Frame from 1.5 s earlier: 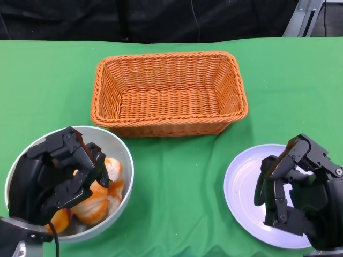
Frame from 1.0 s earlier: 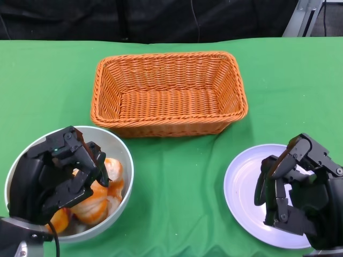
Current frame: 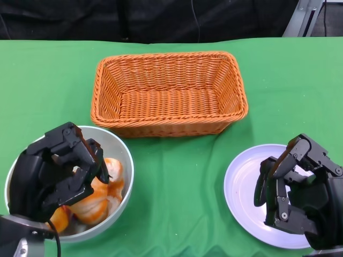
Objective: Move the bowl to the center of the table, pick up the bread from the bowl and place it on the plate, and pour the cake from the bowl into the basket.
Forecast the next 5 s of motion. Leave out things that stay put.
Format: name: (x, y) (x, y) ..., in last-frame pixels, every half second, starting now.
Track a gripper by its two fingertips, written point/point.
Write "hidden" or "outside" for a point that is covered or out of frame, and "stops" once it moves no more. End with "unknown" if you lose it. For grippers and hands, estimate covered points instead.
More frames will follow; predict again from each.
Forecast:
left black gripper: (100, 150)/(100, 170) (80, 148)/(81, 136) (60, 145)/(62, 103) (44, 143)/(42, 83) (38, 145)/(28, 86) (39, 150)/(26, 97) (40, 156)/(23, 107) (36, 155)/(16, 107) (32, 154)/(18, 114) (33, 154)/(19, 115) (23, 151)/(5, 111)
right black gripper: (271, 168)/(267, 178) (273, 167)/(269, 178) (274, 166)/(271, 177) stops

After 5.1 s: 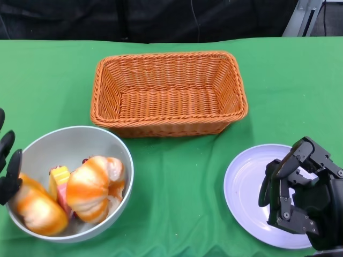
grey bowl: (70, 184) (69, 184) (69, 184) (75, 184) (81, 184) (91, 185) (105, 188) (120, 191) (131, 190) (142, 189) (153, 189)
plump croissant: (95, 188) (94, 189) (93, 190) (100, 189) (106, 189) (116, 190) (130, 193) (144, 195) (155, 195) (166, 195) (175, 195)
tapered bread roll: (39, 206) (40, 206) (42, 207) (51, 207) (60, 207) (72, 208) (86, 211) (100, 214) (111, 212) (122, 211) (133, 211)
yellow and pink cake slice: (63, 192) (62, 192) (61, 193) (67, 193) (74, 192) (83, 192) (98, 194) (112, 196) (123, 195) (135, 194) (144, 194)
brown and pink cake slice: (91, 183) (91, 183) (90, 184) (95, 183) (100, 182) (108, 183) (122, 185) (136, 186) (146, 186) (156, 185) (165, 185)
left black gripper: (20, 150)/(1, 110) (14, 150)/(1, 110) (9, 150)/(0, 110) (22, 153)/(14, 114) (36, 156)/(28, 117) (50, 159)/(43, 121) (64, 163)/(58, 124) (78, 168)/(73, 128) (89, 165)/(83, 127) (99, 162)/(93, 127) (111, 161)/(104, 127)

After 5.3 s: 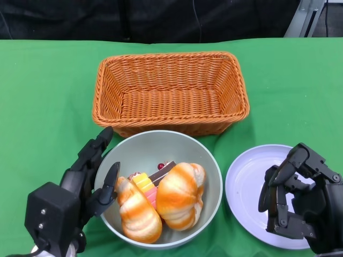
left black gripper: (118, 163)/(111, 128) (98, 162)/(92, 125) (85, 161)/(81, 128) (80, 159)/(81, 141) (76, 159)/(80, 154) (77, 164)/(77, 166) (77, 172)/(75, 176) (74, 171)/(71, 178) (73, 169)/(70, 177) (75, 165)/(72, 173) (79, 161)/(77, 170)
right black gripper: (274, 172)/(270, 184) (275, 172)/(271, 185) (277, 173)/(273, 186) (280, 174)/(276, 186) (279, 176)/(276, 185) (266, 179)/(260, 169) (251, 180)/(238, 147) (228, 196)/(198, 149) (209, 207)/(171, 155) (198, 211)/(162, 165) (187, 214)/(153, 172)

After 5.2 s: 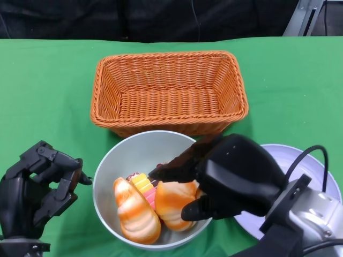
plump croissant: (180, 196) (180, 196) (180, 196) (178, 196) (177, 195) (176, 195) (176, 195) (179, 197) (182, 200) (182, 191) (187, 168)
tapered bread roll: (137, 212) (137, 212) (137, 212) (137, 212) (137, 212) (137, 211) (136, 211) (135, 209) (133, 203) (131, 199) (131, 199)
brown and pink cake slice: (169, 186) (169, 186) (169, 186) (169, 186) (169, 187) (170, 187) (170, 187) (172, 188) (177, 190) (180, 191) (180, 191)
left black gripper: (80, 160)/(79, 168) (81, 163)/(79, 172) (84, 164)/(80, 173) (86, 168)/(82, 176) (87, 169)/(83, 178) (84, 168)/(82, 177) (82, 167)/(81, 176) (83, 167)/(81, 176) stops
right black gripper: (182, 215)/(149, 175) (183, 225)/(148, 187) (188, 231)/(151, 195) (183, 230)/(147, 193) (180, 229)/(143, 191) (178, 226)/(141, 189) (173, 221)/(141, 190) (171, 218)/(144, 194) (168, 216)/(148, 197) (166, 204)/(152, 187) (171, 181)/(160, 162)

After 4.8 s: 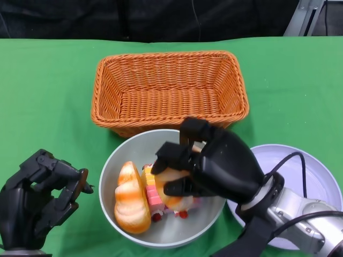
plump croissant: (181, 176) (196, 156) (231, 143) (281, 159) (294, 194) (292, 207) (291, 204) (292, 200) stops
lavender plate: (284, 197) (284, 197) (284, 197) (284, 197) (284, 197) (285, 197) (288, 196) (292, 192) stops
left black gripper: (85, 170)/(82, 179) (82, 169)/(80, 177) (81, 164)/(79, 173) (80, 158)/(78, 166) (78, 153)/(77, 161) (78, 152)/(77, 160) (80, 154)/(79, 162) (83, 156)/(80, 164) (85, 157)/(83, 165) (90, 155)/(87, 164) (89, 155)/(86, 163)
right black gripper: (165, 189)/(152, 171) (181, 168)/(171, 149) (219, 152)/(209, 132) (271, 161)/(259, 145) (281, 190)/(274, 176) (275, 197)/(268, 183) (273, 196)/(262, 170) (269, 197)/(256, 156) (253, 192)/(236, 148) (213, 203)/(181, 164) (180, 225)/(141, 198)

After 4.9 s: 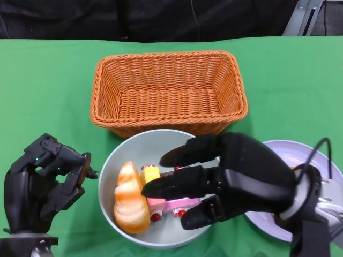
left black gripper: (88, 154)/(86, 162) (91, 158)/(85, 165) (89, 156)/(84, 164) (87, 155)/(82, 162) (79, 150)/(74, 159) (71, 146)/(67, 156) (70, 146)/(67, 157) (71, 147)/(69, 158) (74, 148)/(71, 159) (69, 147)/(68, 159) (69, 147)/(68, 159)
right black gripper: (182, 222)/(143, 192) (173, 237)/(133, 223) (164, 229)/(125, 215) (155, 222)/(116, 208) (155, 225)/(120, 213) (157, 228)/(126, 218) (158, 221)/(128, 211) (158, 216)/(129, 207) (158, 218)/(127, 208) (155, 217)/(123, 205) (152, 219)/(122, 205)

